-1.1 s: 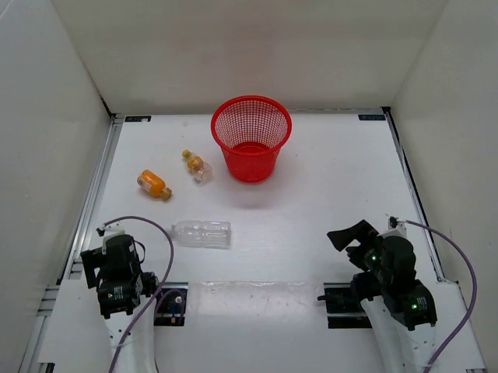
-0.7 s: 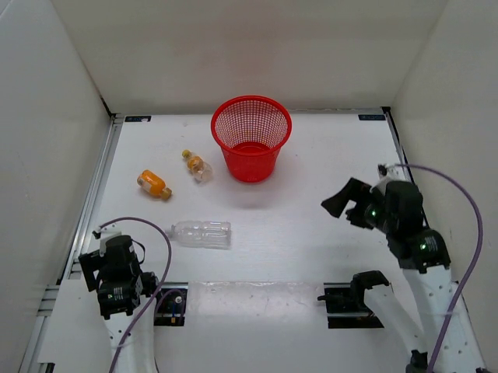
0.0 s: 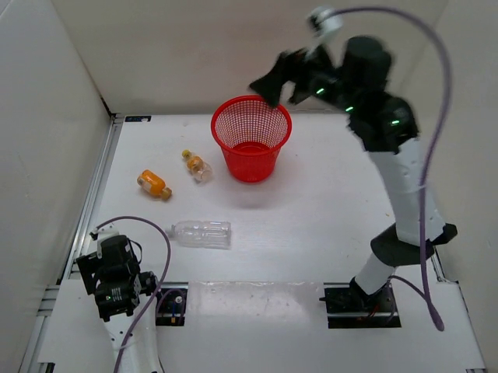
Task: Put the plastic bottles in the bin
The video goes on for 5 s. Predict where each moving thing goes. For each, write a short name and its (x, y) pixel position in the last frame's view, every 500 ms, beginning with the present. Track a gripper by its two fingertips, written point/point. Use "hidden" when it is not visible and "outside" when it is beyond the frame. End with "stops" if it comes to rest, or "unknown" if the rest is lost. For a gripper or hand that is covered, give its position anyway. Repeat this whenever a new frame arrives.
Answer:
large clear plastic bottle: (200, 234) (200, 234) (195, 234) (193, 211) (246, 87) (255, 125) (249, 138) stops
orange bottle: (154, 184) (154, 184) (154, 184) (154, 184) (154, 184) (154, 184) hidden hidden hidden (183, 91) (251, 134)
robot's left gripper: (89, 279)/(119, 266) (89, 279)/(119, 266) (90, 279)/(119, 266) (82, 275)/(115, 264) (99, 206)/(132, 205) (124, 163)/(142, 185) (154, 168)/(145, 192) (158, 173)/(146, 193) (154, 147)/(155, 163) (195, 69)/(210, 84) (243, 102)/(260, 121)
robot's right gripper: (250, 87)/(276, 75) (208, 221)/(219, 195) (199, 244)/(208, 221) (189, 226)/(198, 211) (241, 80)/(260, 78) (245, 128)/(264, 127) (232, 122)/(257, 118) (254, 98)/(283, 94) (274, 114)/(304, 113) (315, 141)/(343, 151) (335, 156)/(363, 169)

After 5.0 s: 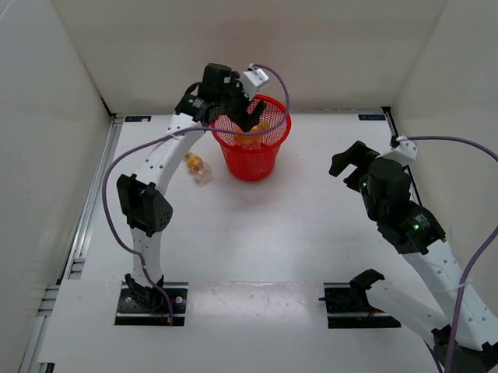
orange bottle: (251, 134) (260, 152) (258, 152) (258, 152) (258, 152) (260, 151) stops
small clear bottle with yellow cap: (197, 166) (197, 166) (197, 166) (199, 165) (206, 159) (212, 157) hidden (192, 110) (256, 107) (251, 149) (250, 151)
robot's left gripper: (243, 102)/(259, 121) (184, 83)/(192, 113) (173, 144)/(167, 168) (191, 154)/(183, 176) (203, 149)/(195, 170) (215, 147)/(207, 163) (207, 159)/(202, 172) (163, 94)/(173, 108) (249, 90)/(258, 113) (225, 81)/(244, 104) (111, 210)/(140, 216)
robot's right gripper: (335, 156)/(363, 169) (326, 159)/(354, 171) (312, 163)/(341, 172) (313, 170)/(341, 177) (314, 170)/(343, 177) (314, 171)/(344, 176) (316, 170)/(346, 176) (318, 169)/(347, 177) (323, 174)/(351, 184) (327, 178)/(355, 187) (315, 206)/(342, 213)

